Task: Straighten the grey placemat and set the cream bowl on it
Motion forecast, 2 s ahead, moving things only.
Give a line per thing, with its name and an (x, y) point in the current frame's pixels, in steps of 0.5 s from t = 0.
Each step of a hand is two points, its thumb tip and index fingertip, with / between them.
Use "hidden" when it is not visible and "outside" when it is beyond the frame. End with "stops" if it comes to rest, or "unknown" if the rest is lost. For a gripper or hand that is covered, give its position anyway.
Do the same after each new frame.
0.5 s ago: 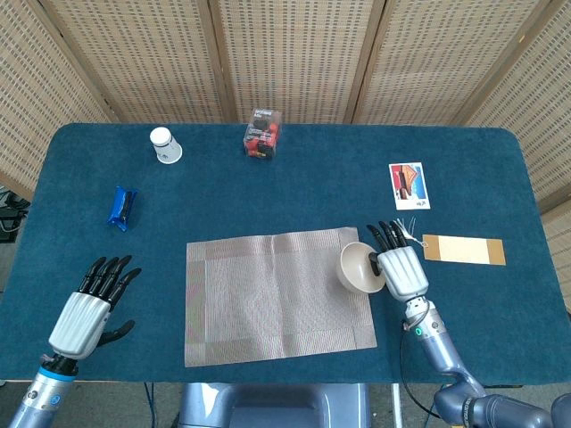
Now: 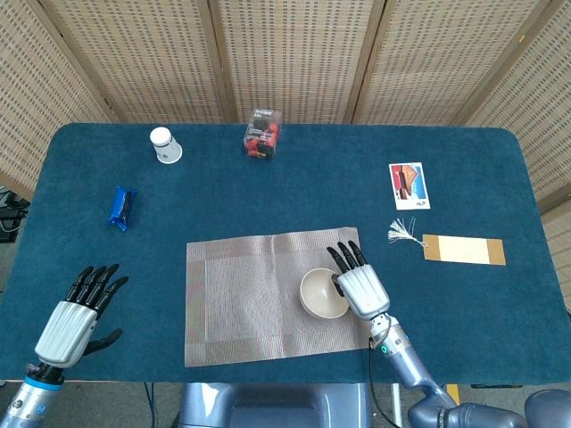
cream bowl: (325, 293) (306, 290) (310, 297) stops
right robot hand: (335, 276)/(328, 249) (318, 274)/(312, 247) (332, 279)/(324, 245) (376, 286)/(366, 243) (406, 280)/(401, 234)

